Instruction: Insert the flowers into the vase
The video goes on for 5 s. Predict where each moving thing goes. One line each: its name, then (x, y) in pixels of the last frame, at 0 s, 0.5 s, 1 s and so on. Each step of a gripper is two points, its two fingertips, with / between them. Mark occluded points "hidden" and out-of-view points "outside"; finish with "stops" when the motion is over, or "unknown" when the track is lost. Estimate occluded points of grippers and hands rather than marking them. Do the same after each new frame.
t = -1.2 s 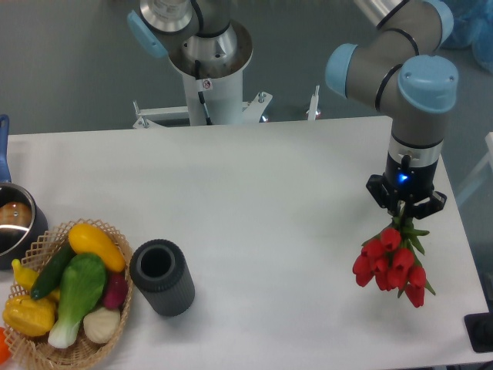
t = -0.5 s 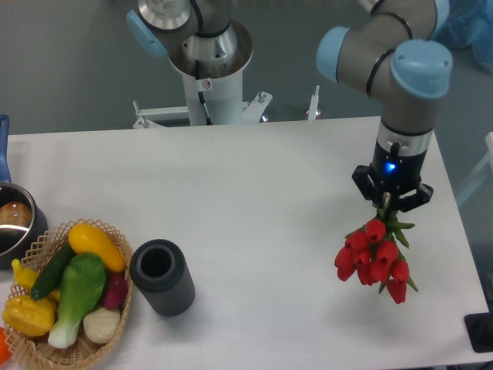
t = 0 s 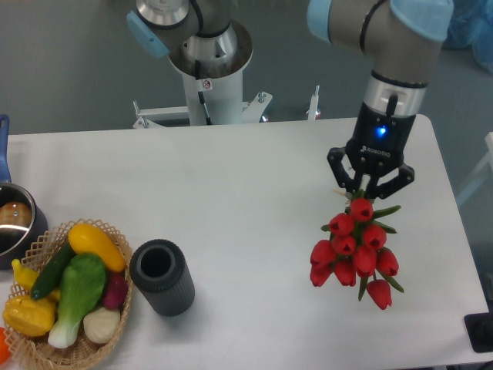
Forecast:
red tulip bouquet: (355, 248) (272, 224) (207, 169) (178, 144) (177, 167) (172, 196) (170, 214) (172, 228) (170, 248) (164, 260) (156, 266)
gripper: (356, 211)/(356, 211) (296, 201)/(296, 201) (197, 167)/(197, 167) (178, 139)/(178, 139) (186, 178)/(186, 178) (177, 211)/(177, 211) (173, 217)/(173, 217) (177, 226)/(177, 226) (178, 242)/(178, 242) (176, 264)/(172, 258) (211, 278)/(182, 236)

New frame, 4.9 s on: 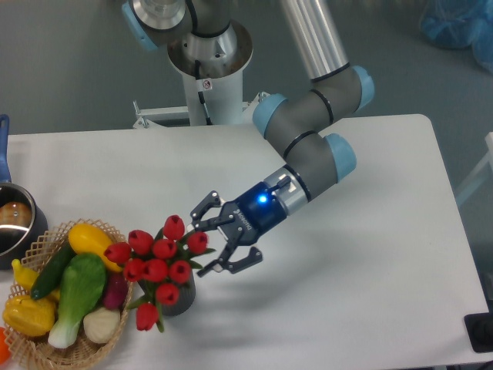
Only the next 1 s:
red tulip bouquet: (158, 267) (142, 264) (143, 263)
gripper: (203, 279)/(176, 237) (274, 255)/(237, 221) (363, 233)/(319, 209)

